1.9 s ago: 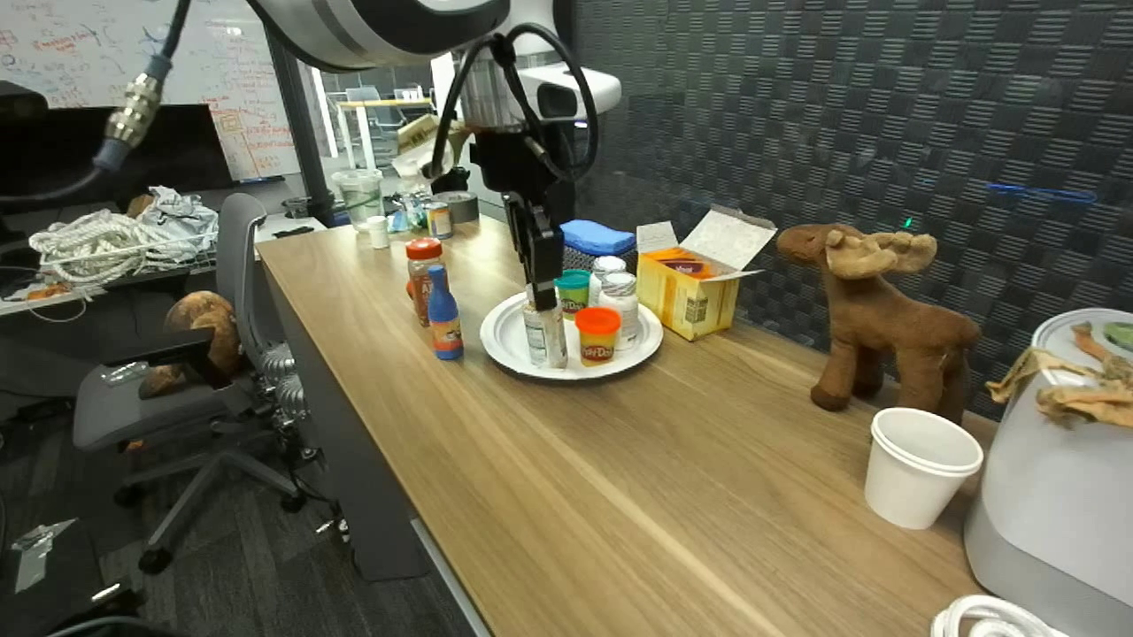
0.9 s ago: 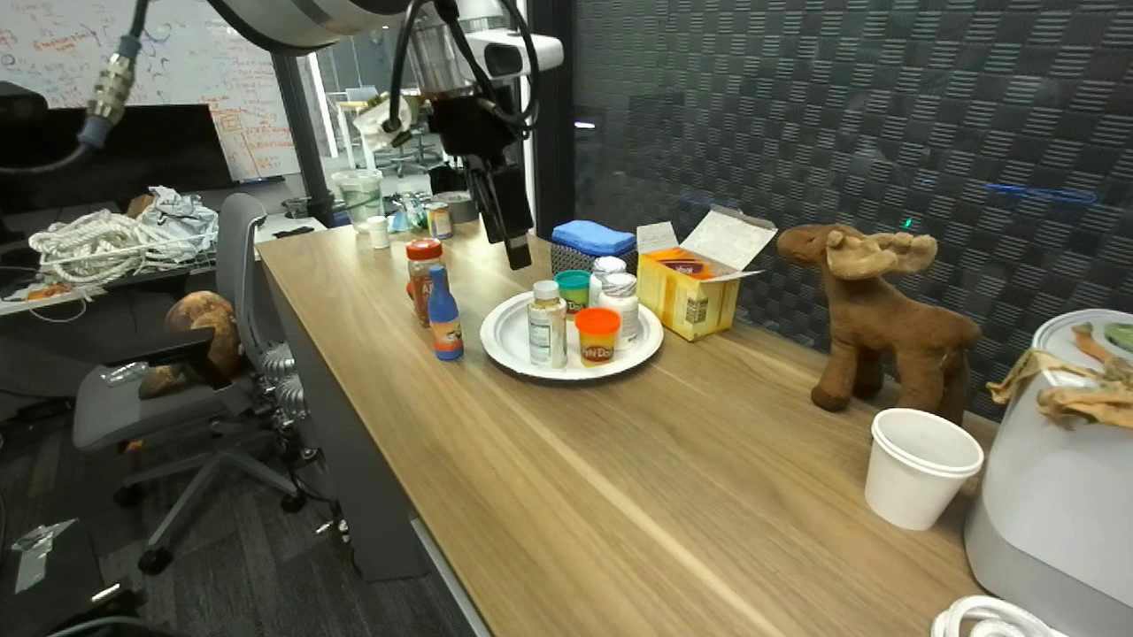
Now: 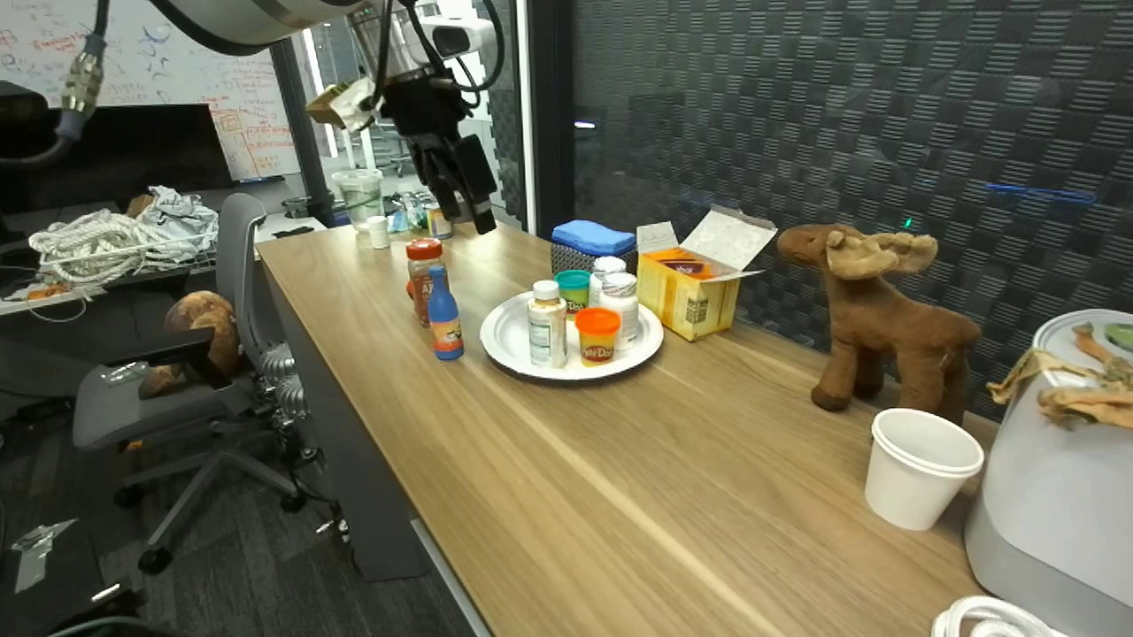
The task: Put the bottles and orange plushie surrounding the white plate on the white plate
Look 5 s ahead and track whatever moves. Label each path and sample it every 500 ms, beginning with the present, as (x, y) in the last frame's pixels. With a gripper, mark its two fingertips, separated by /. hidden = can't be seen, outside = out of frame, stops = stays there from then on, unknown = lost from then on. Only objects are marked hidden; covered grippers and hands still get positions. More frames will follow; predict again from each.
red-lidded spice bottle: (428, 283) (429, 281) (430, 279) (430, 278) (430, 278) (430, 278) (430, 278) (431, 277) (433, 273) (463, 255) (512, 228)
gripper: (487, 229)/(455, 218) (460, 228)/(425, 215) (448, 235)/(414, 222) (482, 231)/(450, 227) (469, 243)/(442, 241) (436, 248)/(415, 240) (433, 247)/(417, 238) (433, 251)/(423, 242) (437, 252)/(432, 246) (453, 246)/(450, 241) (534, 181)/(531, 177)

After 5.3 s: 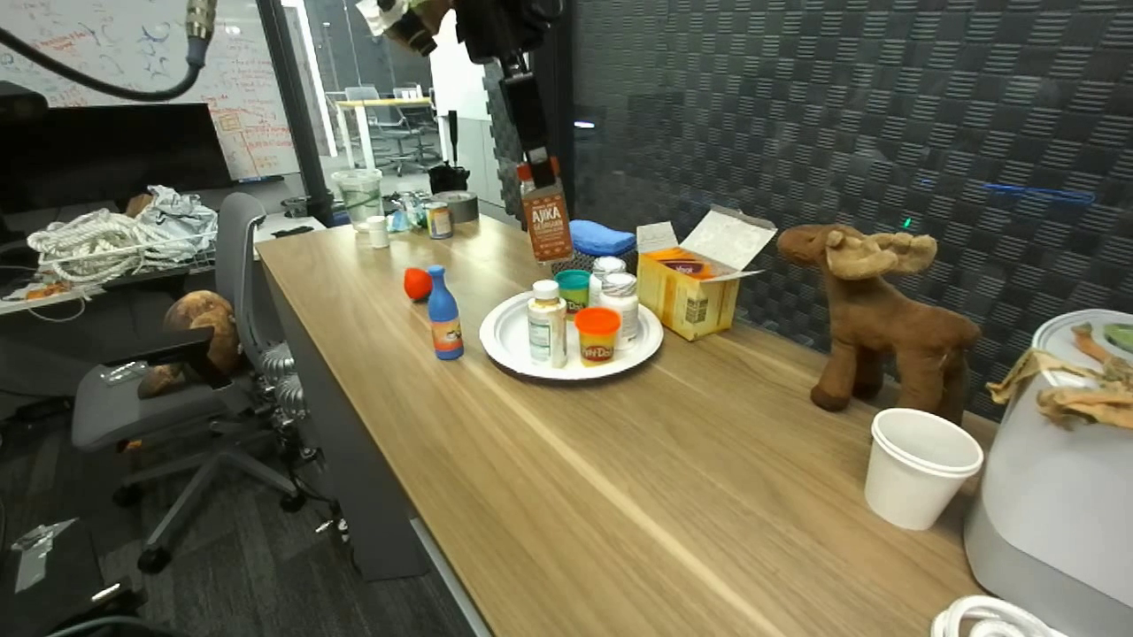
red-lidded spice bottle: (545, 211) (534, 230) (544, 264) (555, 276) (566, 288) stops
gripper: (548, 184)/(544, 180) (537, 209)/(533, 201) (549, 245)/(542, 235) (570, 263)/(562, 251) (572, 278)/(563, 263) (581, 278)/(571, 263) (565, 261)/(542, 240) (513, 235)/(488, 220) (462, 253)/(436, 238) (447, 275)/(417, 258) (437, 290)/(407, 272)

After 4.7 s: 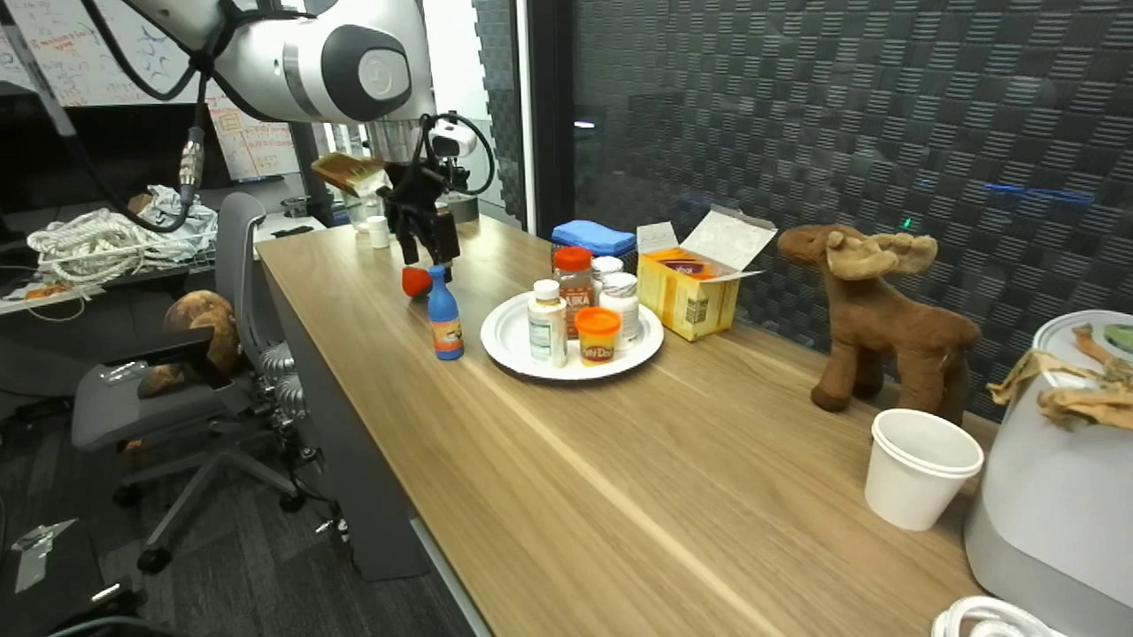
round red-orange plushie: (416, 283) (414, 281) (422, 281) (451, 280) (495, 278) (519, 283) (536, 296) stops
gripper: (444, 281)/(413, 263) (432, 293)/(408, 278) (431, 293)/(414, 282) (458, 281)/(442, 270) (509, 283)/(492, 276) (536, 287)/(518, 283) (537, 280)/(506, 273) (509, 258)/(481, 251) (471, 260)/(453, 246) (488, 272)/(474, 253) (474, 284)/(463, 258)

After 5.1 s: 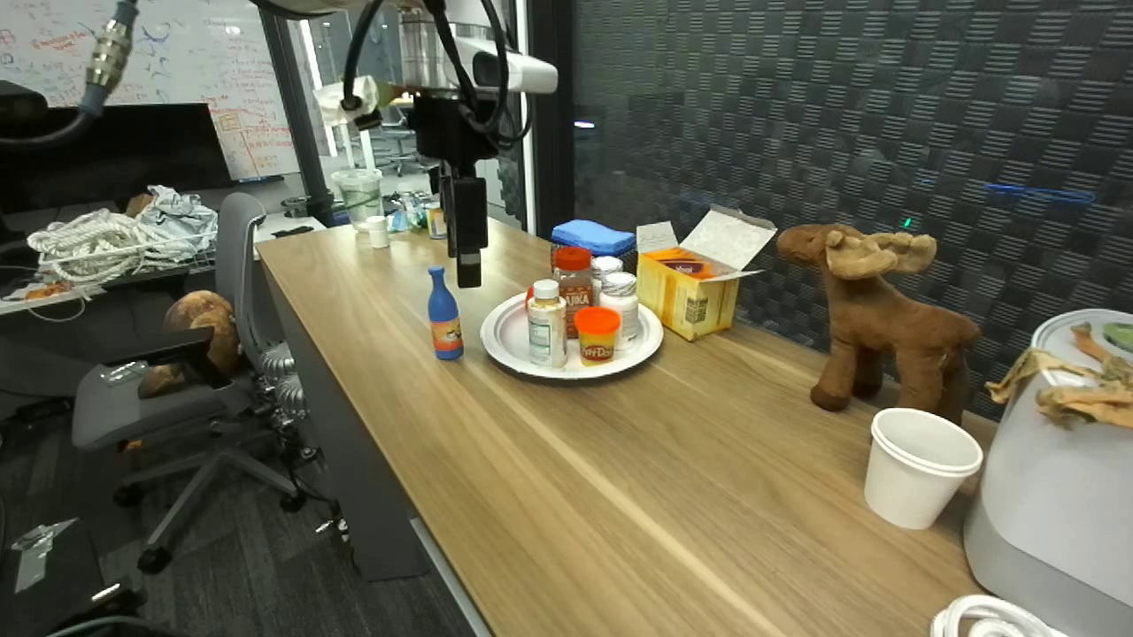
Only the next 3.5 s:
blue toy bottle: (444, 315) (444, 315) (444, 315) (444, 315) (455, 301) (485, 283) (519, 303) (529, 306)
gripper: (471, 286)/(459, 259) (471, 288)/(455, 260) (453, 294)/(439, 270) (448, 292)/(443, 284) (455, 279)/(452, 274) (486, 253)/(482, 249) (524, 281)/(519, 276) (536, 284)/(525, 274)

